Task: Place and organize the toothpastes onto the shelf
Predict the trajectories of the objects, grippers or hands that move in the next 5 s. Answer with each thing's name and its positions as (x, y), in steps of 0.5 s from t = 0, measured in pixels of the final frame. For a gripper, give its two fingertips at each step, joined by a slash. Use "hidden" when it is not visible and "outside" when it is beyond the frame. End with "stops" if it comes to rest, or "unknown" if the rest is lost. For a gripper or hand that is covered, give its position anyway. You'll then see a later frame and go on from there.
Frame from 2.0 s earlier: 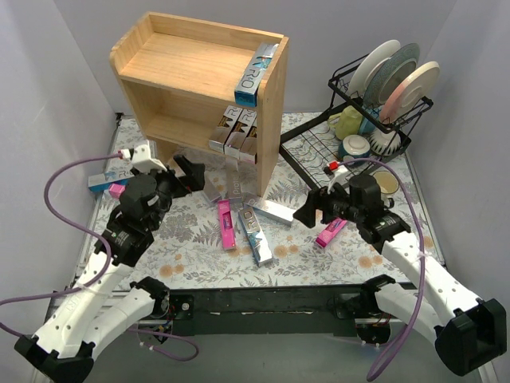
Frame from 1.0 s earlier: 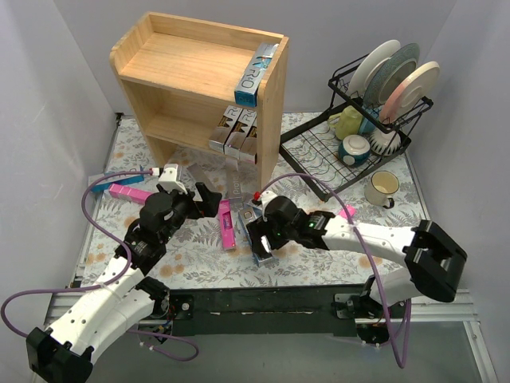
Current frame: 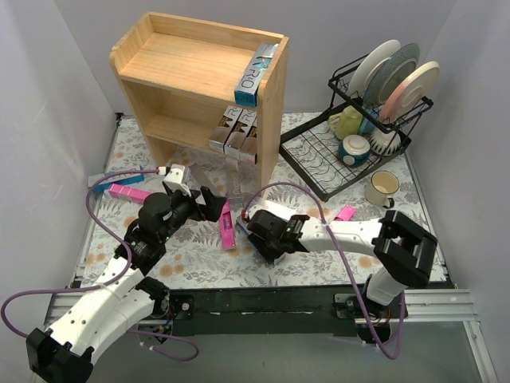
silver and blue toothpaste box: (261, 239) (262, 236) (262, 241) (261, 243) (260, 243) (258, 242) (259, 232) (259, 205) (240, 142) (218, 76) (223, 72)
robot's left gripper: (201, 192)/(226, 198) (220, 202)/(237, 227) (231, 210)/(236, 244) (241, 216)/(241, 250) (244, 223)/(242, 250) (243, 230)/(242, 247) (241, 225)/(241, 242) (236, 200)/(241, 216) (219, 155)/(230, 170) (193, 87)/(211, 91) (208, 84)/(226, 86)
robot's right gripper: (266, 256)/(277, 246) (279, 254)/(285, 239) (285, 259)/(288, 242) (283, 259)/(284, 242) (282, 260)/(283, 243) (279, 258)/(280, 241) (272, 256)/(278, 225) (291, 216)/(313, 190) (314, 198)/(345, 180) (309, 199)/(339, 182) (308, 203)/(338, 185)

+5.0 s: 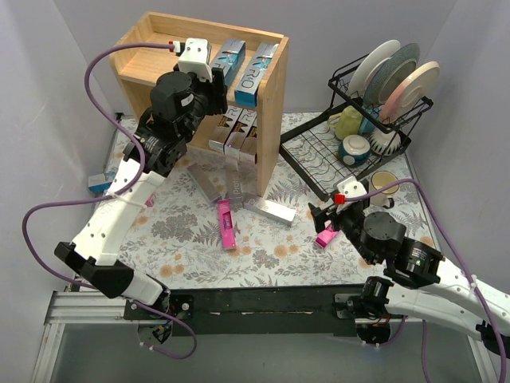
silver and blue toothpaste box: (223, 72) (225, 73) (226, 73) (235, 72) stops
silver and blue toothpaste box: (116, 179) (116, 179) (116, 179) (116, 179) (116, 179) (116, 179) (116, 179) (116, 179) (116, 179) (116, 179) (131, 181)
robot's left gripper: (208, 83)/(226, 85) (201, 77)/(230, 77) (197, 61)/(217, 56) (227, 65)/(236, 62) (229, 62)/(244, 61) (226, 62)/(242, 63) (150, 50)/(183, 46) (92, 138)/(116, 115) (106, 178)/(120, 154) (111, 175)/(124, 154) (125, 181)/(135, 165)
robot's right gripper: (309, 203)/(338, 185) (309, 204)/(338, 187) (308, 205)/(336, 188) (309, 206)/(338, 189) (309, 207)/(337, 190) (310, 208)/(338, 191) (314, 209)/(343, 191) (317, 209)/(346, 191) (314, 216)/(341, 198) (310, 219)/(336, 201) (310, 218)/(335, 199)

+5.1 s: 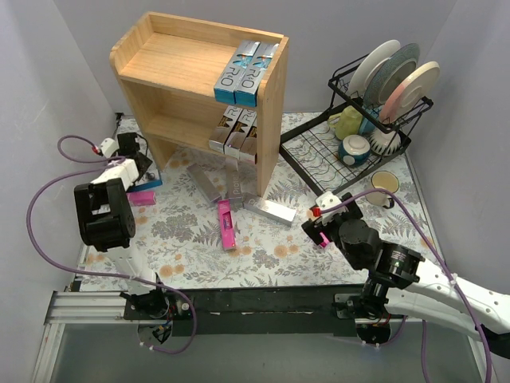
silver and blue toothpaste box: (135, 182) (164, 202) (170, 225) (170, 226) (174, 219) (180, 208) (180, 213) (180, 201) (152, 119) (178, 54) (207, 64)
pink toothpaste box: (132, 199) (134, 212) (132, 219) stops
robot's left gripper: (133, 182)/(143, 168) (162, 200)/(174, 188) (161, 221)/(176, 200) (163, 232)/(175, 211) (171, 226)/(182, 217) (176, 220)/(200, 208) (180, 222)/(196, 211) (180, 218)/(191, 210) (154, 150)/(169, 143) (173, 86)/(190, 84) (188, 67)/(212, 68)

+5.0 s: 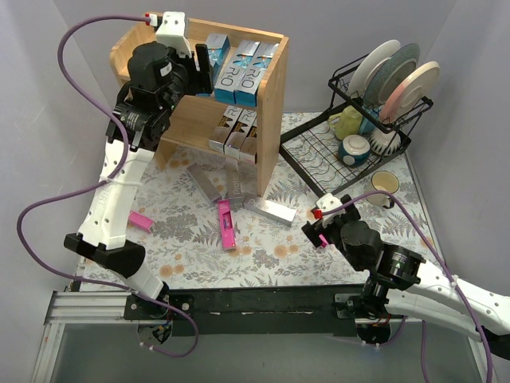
robot's left gripper: (187, 66)/(212, 68) (162, 61)/(186, 54) (192, 59)/(207, 52) (214, 58)/(222, 53) (215, 57)/(227, 53) (201, 57)/(223, 50) (168, 75)/(199, 84) (183, 82)/(216, 97) (197, 80)/(230, 95) (182, 87)/(218, 99) (183, 175)/(211, 172)

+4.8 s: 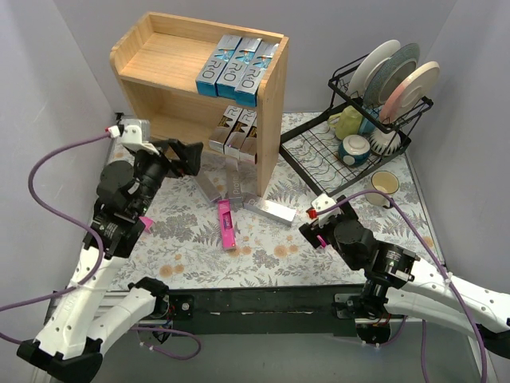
pink toothpaste box: (226, 224) (226, 224) (226, 224) (226, 225) (217, 211) (193, 172) (171, 133) (154, 112) (162, 118) stops
robot's left gripper: (172, 140)/(203, 142) (199, 223)/(225, 215) (211, 246)/(237, 240) (220, 244)/(233, 240) (222, 237)/(233, 233) (192, 201)/(203, 198) (158, 154)/(169, 151) (149, 130)/(160, 128) (151, 130)/(164, 128) (140, 138)/(160, 121) (151, 148)/(158, 125)

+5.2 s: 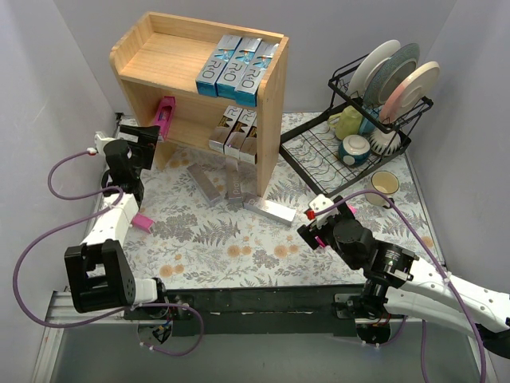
pink toothpaste box: (132, 218) (132, 218) (132, 218) (132, 218) (132, 218) (132, 218) (136, 217) (157, 215) (184, 210) (216, 208) (232, 216)
robot's left gripper: (154, 147)/(158, 126) (153, 136)/(154, 127) (149, 132)/(150, 121) (144, 143)/(148, 119) (112, 179)/(123, 151) (117, 231)/(126, 204) (128, 233)/(138, 211) (159, 218)/(166, 209) (192, 220)/(198, 214) (217, 222)/(222, 220) (239, 241)/(241, 241)
robot's right gripper: (304, 224)/(327, 205) (304, 224)/(327, 205) (305, 224)/(328, 205) (305, 224)/(328, 205) (304, 224)/(327, 205) (303, 225)/(326, 206) (302, 226)/(324, 206) (303, 225)/(326, 205) (299, 229)/(320, 209) (274, 230)/(293, 210) (267, 206)/(278, 192)

